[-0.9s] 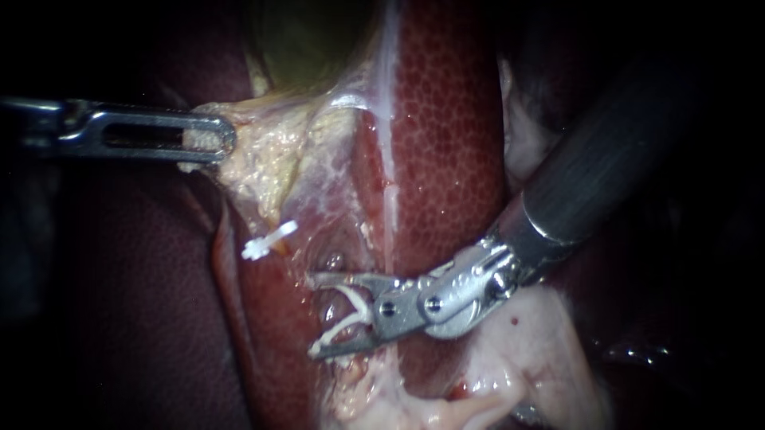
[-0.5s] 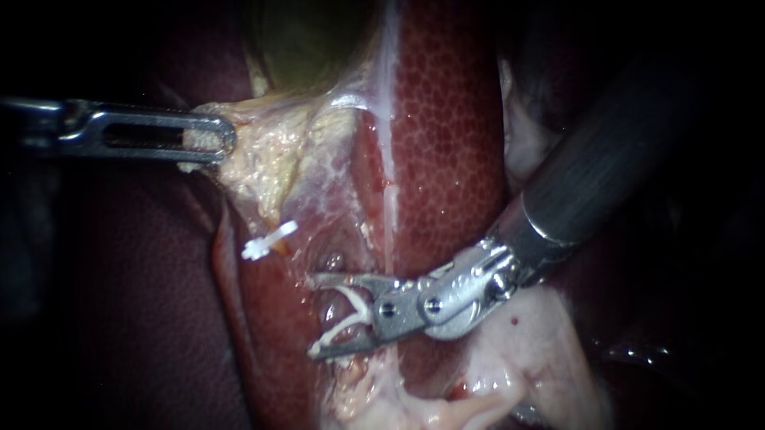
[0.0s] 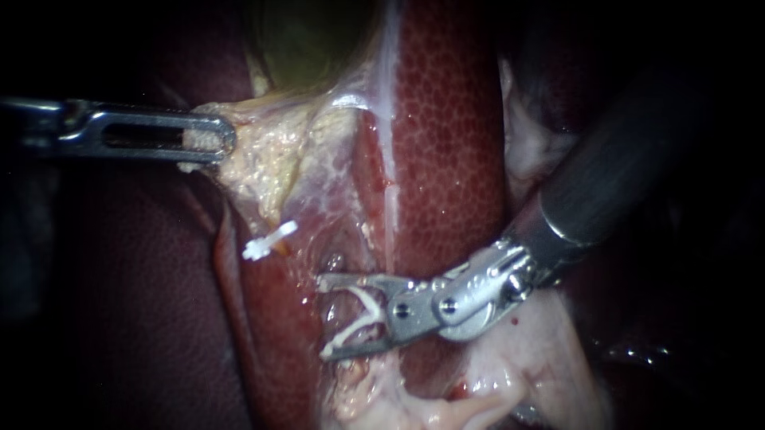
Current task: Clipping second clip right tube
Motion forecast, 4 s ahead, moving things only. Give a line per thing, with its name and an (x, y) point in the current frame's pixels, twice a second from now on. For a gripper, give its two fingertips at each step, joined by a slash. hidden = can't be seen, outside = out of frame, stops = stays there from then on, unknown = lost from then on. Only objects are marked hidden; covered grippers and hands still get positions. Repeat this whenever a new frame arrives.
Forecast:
white surgical clip: (353, 317) (399, 304) (429, 296) (436, 297) (426, 293) (409, 292) (390, 302) (378, 309) (380, 306)
right gripper: (318, 282)/(323, 355) (360, 268)/(365, 346) (390, 263)/(393, 341) (404, 267)/(400, 336) (400, 268)/(387, 322) (386, 271)/(368, 313) (367, 286)/(354, 322) (350, 303)/(341, 325) (349, 303)/(345, 316)

